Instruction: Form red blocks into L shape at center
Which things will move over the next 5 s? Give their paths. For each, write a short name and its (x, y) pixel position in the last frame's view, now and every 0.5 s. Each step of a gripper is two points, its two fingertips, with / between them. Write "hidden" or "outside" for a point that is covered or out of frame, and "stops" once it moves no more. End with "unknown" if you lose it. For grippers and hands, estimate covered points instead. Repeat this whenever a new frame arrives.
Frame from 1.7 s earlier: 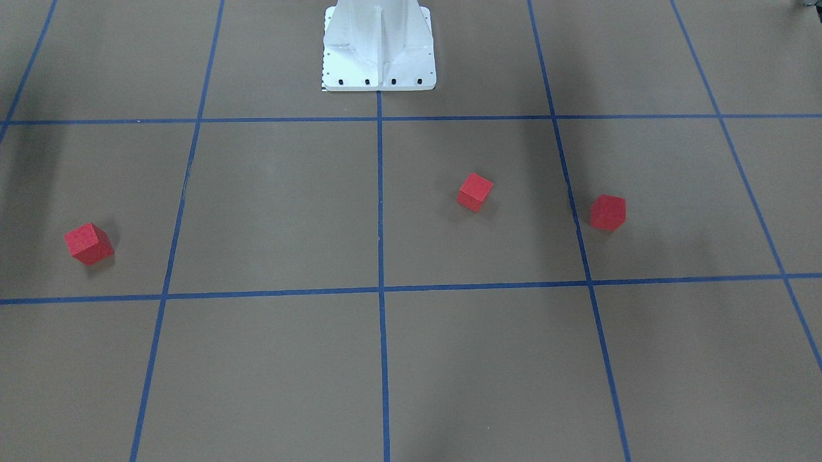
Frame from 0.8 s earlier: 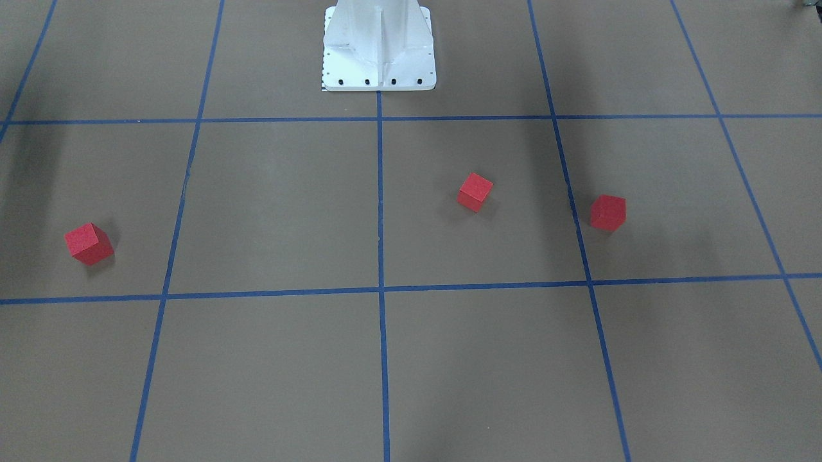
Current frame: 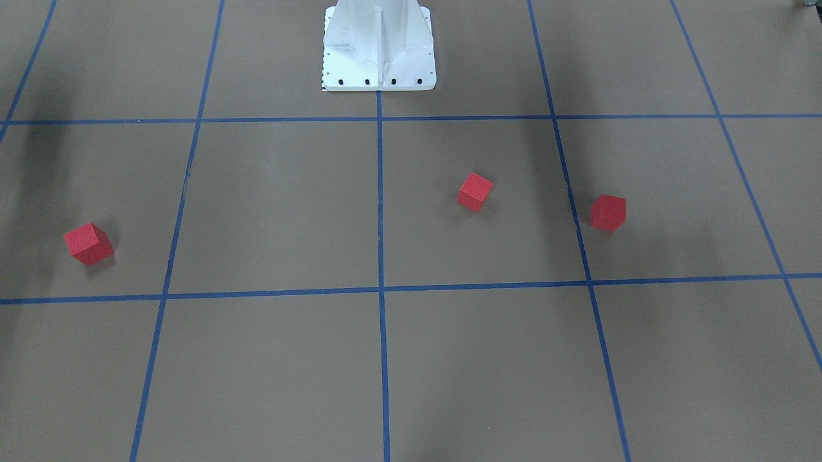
red block: (89, 244) (89, 244) (89, 244) (91, 245) (96, 244) (103, 243) (199, 228) (298, 211) (369, 198) (378, 193) (379, 193)
robot's right gripper: outside (39, 190)/outside (85, 216)/(37, 242) (113, 237)/(66, 262) (113, 240)/(67, 264) (112, 246)/(85, 259) (202, 235)/(175, 243) (347, 211)/(321, 213) (391, 206)/(365, 205) stops

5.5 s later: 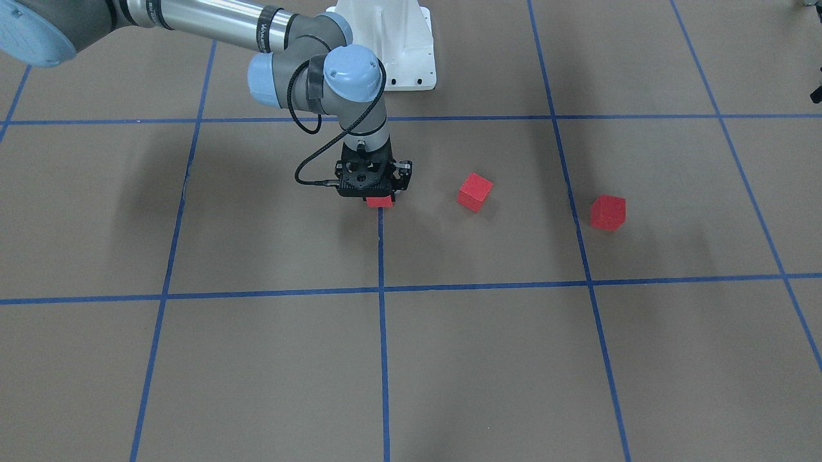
robot's left gripper: outside/(814, 101) outside/(814, 101) outside/(810, 103) (782, 136)/(738, 121) (630, 166)/(586, 145) (528, 198)/(486, 177) (509, 198)/(470, 177) (499, 196)/(462, 175) (493, 201)/(456, 180) (482, 204)/(458, 191) (486, 199)/(463, 188)
robot's right gripper: (393, 201)/(368, 201) (392, 202)/(368, 202) (403, 197)/(361, 199) (354, 186)/(308, 190) (255, 189)/(207, 194) (217, 196)/(167, 202) (214, 201)/(165, 206) stops

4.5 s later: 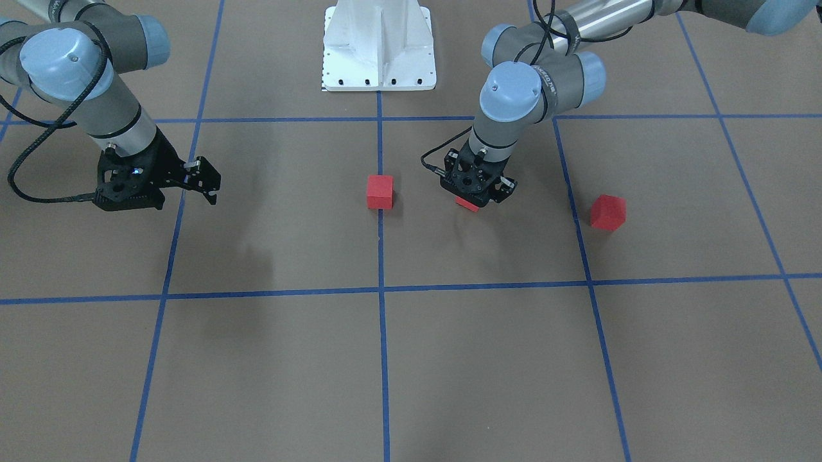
red block: (470, 194) (460, 196) (436, 206) (392, 226) (383, 219) (381, 217) stops
robot's left gripper: (482, 204)/(458, 190) (486, 199)/(462, 188) (441, 218)/(415, 211) (405, 234)/(378, 229) (392, 224)/(366, 220) stops

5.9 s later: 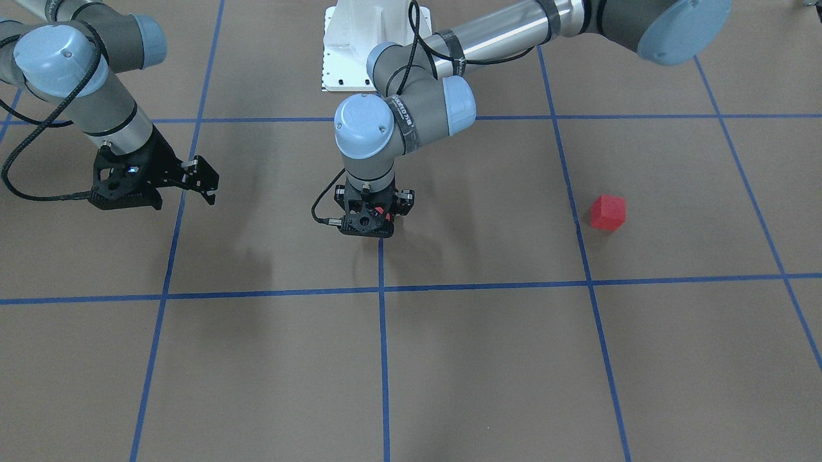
robot's left gripper: (389, 219)/(364, 217) (392, 218)/(367, 216) (396, 216)/(365, 213) (394, 209)/(349, 205) (452, 199)/(405, 192) (590, 194)/(544, 182) (639, 204)/(594, 190) (636, 219)/(593, 208) (637, 221)/(593, 211) (629, 222)/(593, 214) (613, 214)/(589, 208)

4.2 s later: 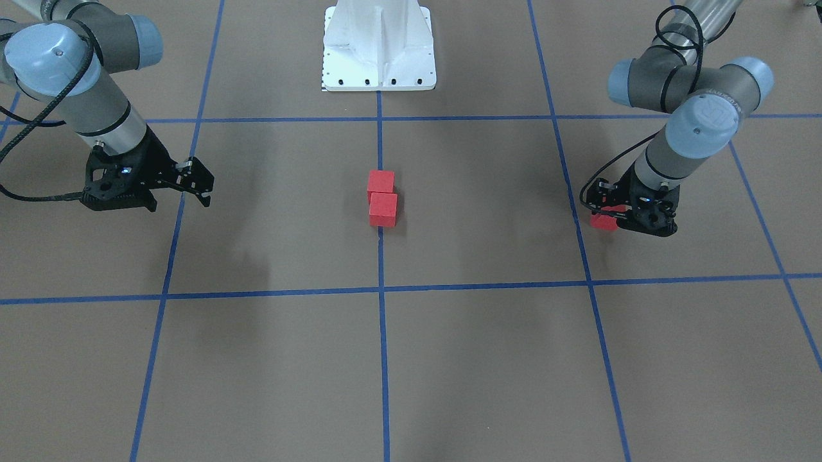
red block: (608, 212) (604, 208) (585, 205) (534, 205) (484, 205) (439, 207) (414, 213) stops
robot's left gripper: (635, 221)/(593, 212) (622, 221)/(595, 215) (623, 206)/(598, 204) (595, 189)/(575, 203) (506, 176)/(498, 198) (446, 198)/(444, 222) (422, 200)/(419, 224) stops
robot's right gripper: (207, 205)/(158, 209) (206, 205)/(157, 210) (205, 206)/(155, 210) (200, 208)/(150, 212) (189, 212)/(138, 215) stops

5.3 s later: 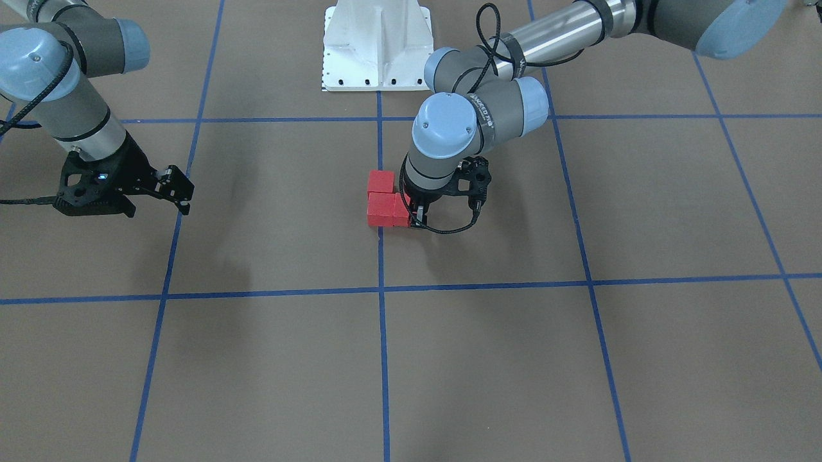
robot's left gripper: (415, 199)/(412, 222) (413, 199)/(411, 222) (414, 198)/(411, 222) (414, 187)/(410, 228) (419, 184)/(413, 225) (501, 158)/(484, 191) (661, 157)/(629, 178) outside/(786, 168) outside outside outside
robot's right gripper: (186, 213)/(136, 215) (186, 212)/(136, 215) (186, 213)/(136, 215) (187, 213)/(137, 215) (185, 214)/(135, 216) (144, 223)/(91, 225) (31, 217)/outside outside outside outside outside

